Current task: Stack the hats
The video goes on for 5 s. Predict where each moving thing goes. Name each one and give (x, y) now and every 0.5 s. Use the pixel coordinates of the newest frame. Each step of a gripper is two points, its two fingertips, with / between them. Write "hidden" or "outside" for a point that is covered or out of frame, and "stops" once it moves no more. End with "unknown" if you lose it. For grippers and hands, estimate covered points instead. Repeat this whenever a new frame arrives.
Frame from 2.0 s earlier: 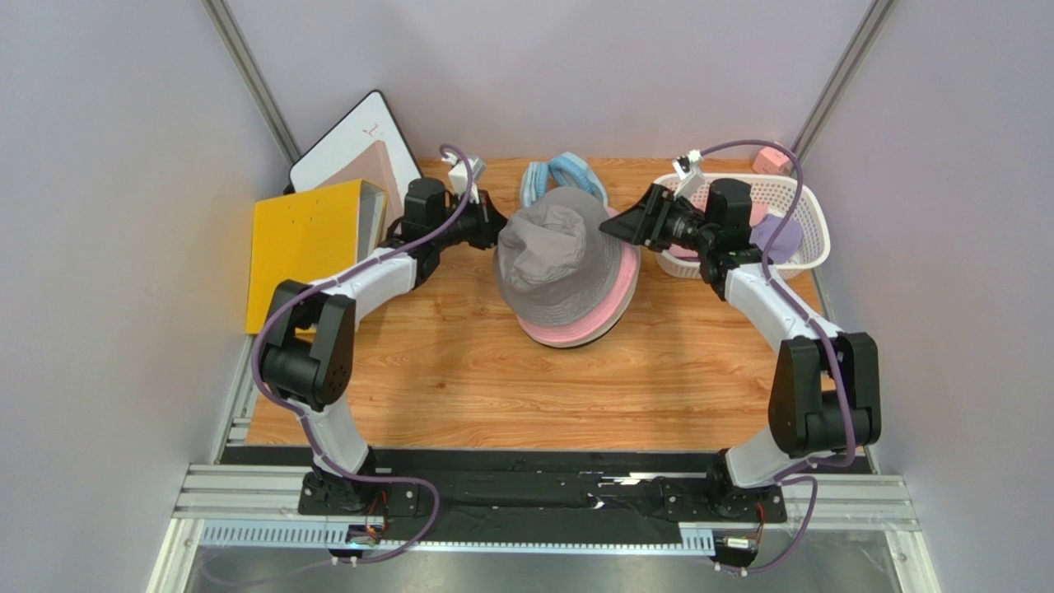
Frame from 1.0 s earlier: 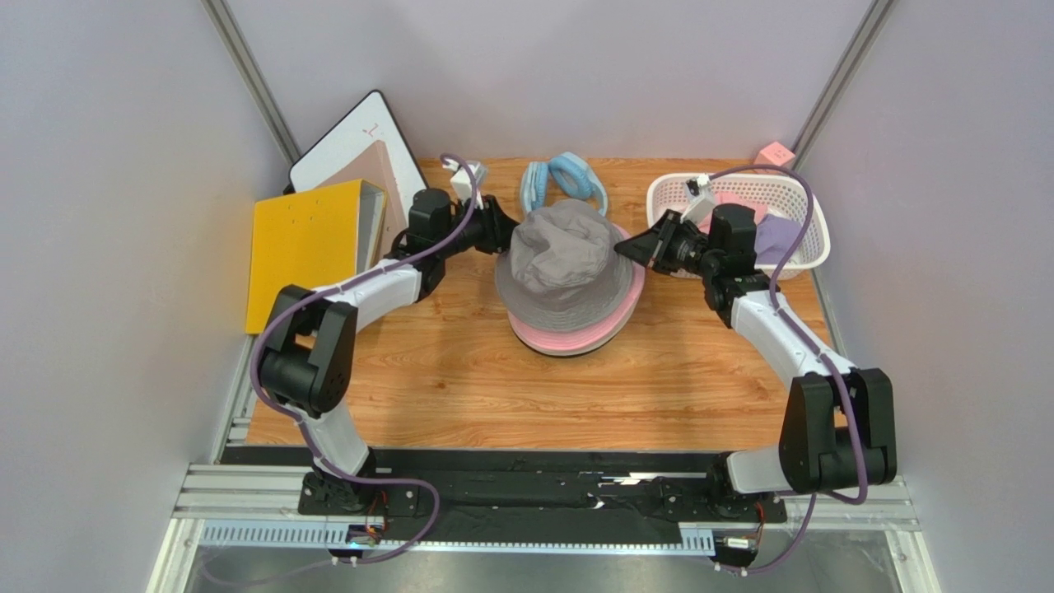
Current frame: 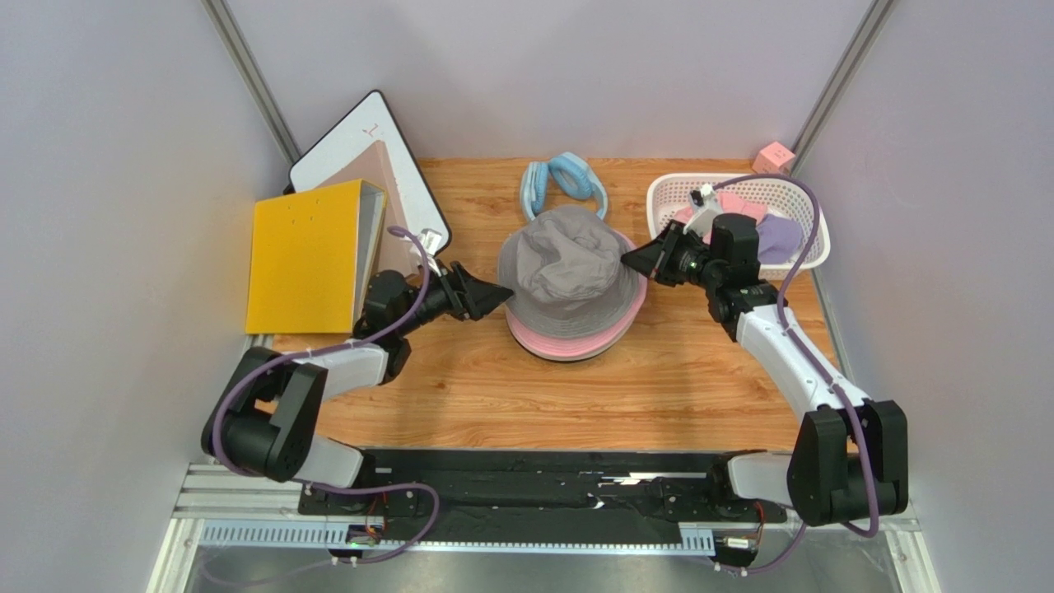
robot's left gripper: (495, 287)/(512, 291) (514, 290)/(523, 294) (514, 288)/(514, 288) (513, 286)/(513, 286) (520, 279)/(520, 279) (517, 273)/(517, 273) (515, 270)/(515, 270) (515, 271)/(515, 271) (520, 260)/(520, 260) (527, 249)/(527, 249) (528, 248)/(528, 248)
robot's right gripper: (626, 258)/(626, 258) (626, 260)/(626, 260) (630, 262)/(630, 262) (631, 269)/(631, 269) (631, 267)/(631, 267) (647, 262)/(661, 265) (617, 240)/(634, 243) (613, 232)/(613, 232) (634, 241)/(634, 241) (639, 251)/(639, 251) (640, 254)/(640, 254)

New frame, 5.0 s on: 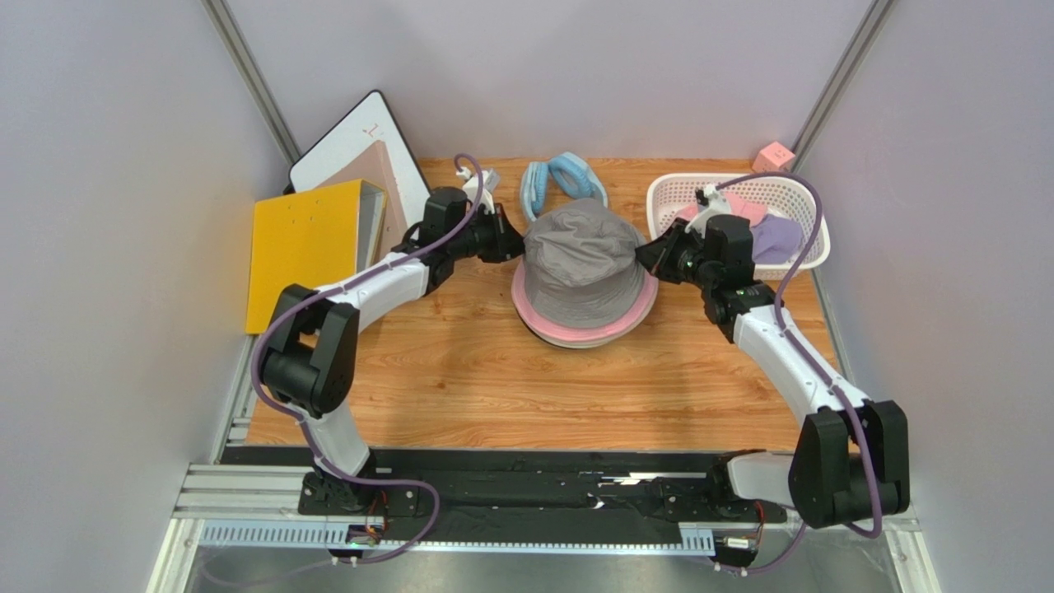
grey bucket hat: (585, 264) (585, 272) (581, 280) (564, 278) stops
pink wide-brimmed hat: (585, 278) (587, 285) (583, 295) (564, 295) (565, 292) (565, 292) (565, 292) (564, 292) (565, 292) stops
robot's left gripper: (528, 248)/(528, 248) (526, 263)/(526, 263) (525, 309)/(525, 309) (482, 363)/(514, 369) (439, 301)/(476, 303) (474, 222)/(508, 218) (492, 223)/(522, 219) (503, 229)/(526, 225) (515, 227)/(515, 227) (515, 233)/(515, 233) (514, 242)/(514, 242)
robot's right gripper: (641, 255)/(641, 255) (643, 259)/(643, 259) (617, 235)/(617, 235) (602, 234)/(633, 244) (659, 225)/(696, 241) (635, 315)/(658, 330) (599, 311)/(615, 321) (591, 312)/(604, 320) (602, 316)/(603, 317) stops

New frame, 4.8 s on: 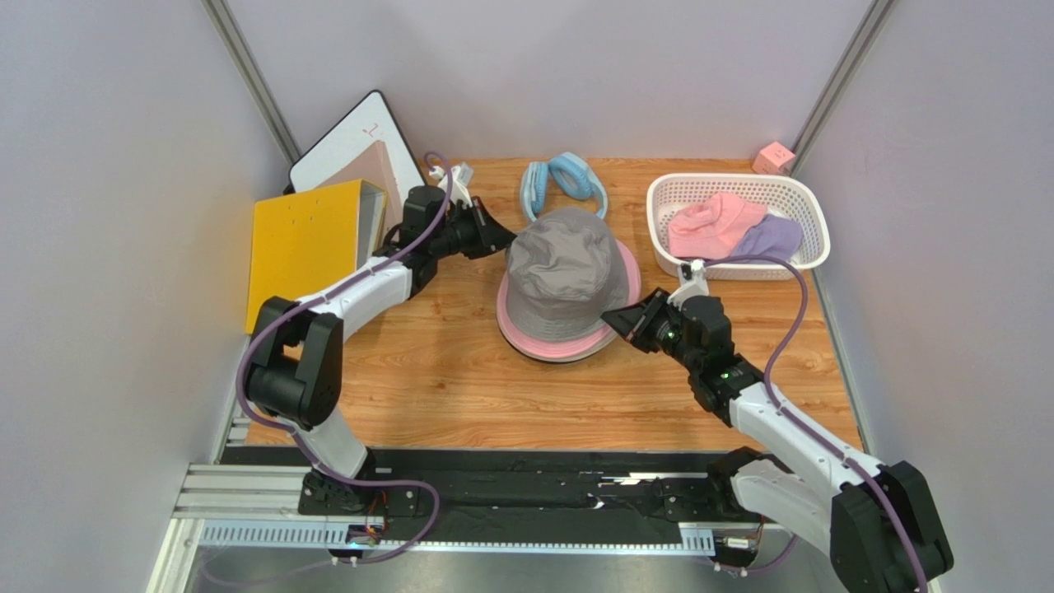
robot's left gripper: (515, 238)/(515, 238) (514, 254)/(514, 254) (518, 262)/(518, 262) (485, 283)/(517, 276) (443, 269)/(481, 261) (461, 237)/(505, 240) (482, 242)/(527, 249) (477, 240)/(522, 247) (475, 238)/(520, 245) (483, 240)/(527, 248) (485, 237)/(529, 246)
robot's right gripper: (605, 316)/(605, 316) (613, 310)/(613, 310) (624, 338)/(624, 338) (630, 318)/(651, 325) (588, 351)/(620, 356) (567, 345)/(590, 349) (567, 353)/(591, 357) (549, 345)/(569, 349) (549, 338)/(563, 341) (565, 335)/(565, 335) (575, 337)/(575, 337)

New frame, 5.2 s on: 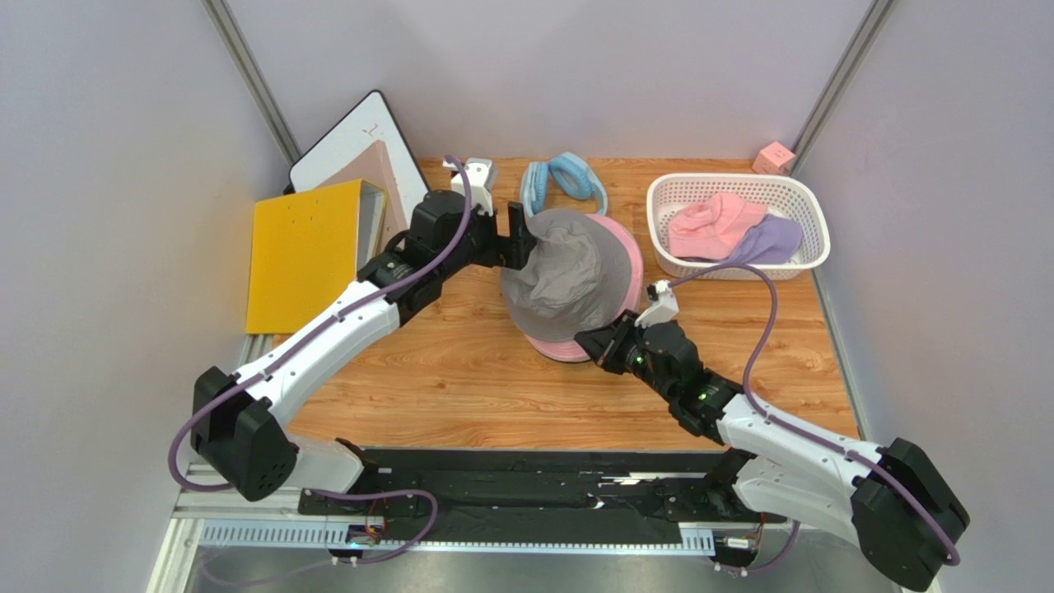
robot's left gripper: (491, 232)/(535, 240) (499, 235)/(542, 243) (502, 230)/(544, 239) (505, 224)/(546, 235) (512, 236)/(552, 246) (514, 237)/(555, 247) (518, 237)/(558, 247) (498, 230)/(532, 241) (466, 242)/(503, 250) (434, 255)/(474, 266) (417, 276)/(461, 290)
robot's right gripper: (578, 339)/(578, 339) (580, 343)/(580, 343) (591, 353)/(604, 356) (623, 318)/(640, 324) (608, 322)/(621, 327) (616, 323)/(616, 323) (620, 324)/(620, 324) (622, 322)/(622, 322) (618, 314)/(652, 325) (696, 232)/(746, 250) (679, 212)/(714, 231)

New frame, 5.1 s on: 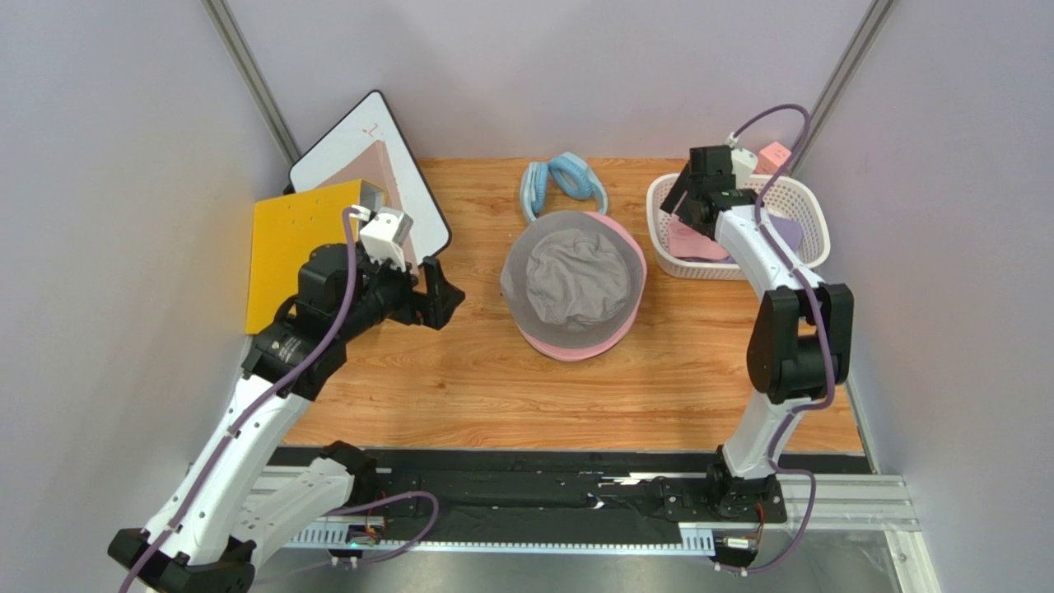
light pink bucket hat: (718, 227) (717, 228) (715, 231) (705, 146) (659, 171) (577, 171) (557, 153) (555, 164) (556, 181) (542, 174) (538, 173)
purple hat: (764, 241) (763, 241) (759, 241) (711, 227) stops
robot's left gripper: (420, 280)/(463, 293) (420, 281)/(463, 294) (420, 281)/(464, 294) (424, 282)/(465, 297) (484, 297)/(516, 323) (541, 260)/(583, 295) (535, 218)/(587, 246) (545, 206)/(589, 229) (548, 190)/(548, 190) (505, 157)/(505, 157) (511, 143)/(511, 143)
robot's right gripper: (675, 208)/(708, 227) (663, 221)/(691, 235) (681, 220)/(681, 220) (749, 129)/(749, 129) (681, 148)/(681, 148) (589, 163)/(589, 163) (585, 129)/(585, 129) (576, 139)/(576, 139) (578, 161)/(579, 162) (582, 218)/(629, 217) (510, 284)/(555, 263)

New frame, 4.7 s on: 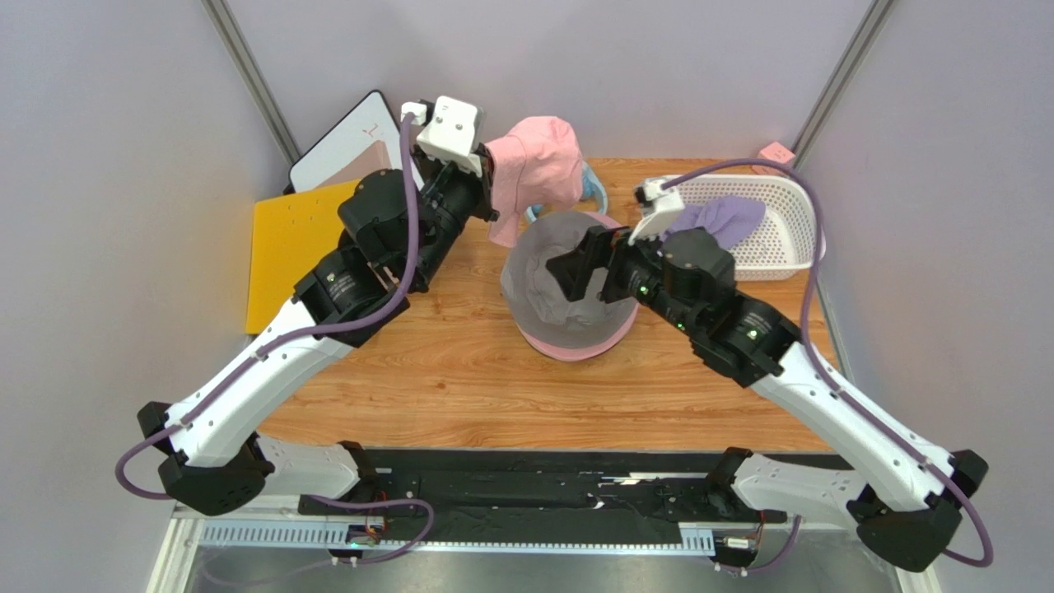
light pink bucket hat: (535, 170) (539, 174) (540, 176) (527, 162) (553, 162) (564, 187) (560, 218) (562, 234) (565, 240) stops
robot's left gripper: (502, 146)/(502, 146) (512, 156)/(512, 156) (508, 158)/(508, 158) (486, 162)/(486, 162) (506, 178)/(506, 178) (517, 222)/(517, 223) (481, 257)/(523, 289) (528, 309)/(555, 320) (540, 296)/(559, 301) (530, 292)/(540, 291) (527, 278)/(531, 276)
robot's right gripper: (546, 264)/(589, 255) (501, 274)/(549, 254) (484, 238)/(531, 230) (548, 203)/(548, 203) (612, 165)/(612, 165) (618, 221)/(618, 221) (604, 260)/(604, 260) (604, 276)/(604, 276) (605, 282)/(605, 282) (601, 289)/(601, 289) (596, 293)/(596, 293)

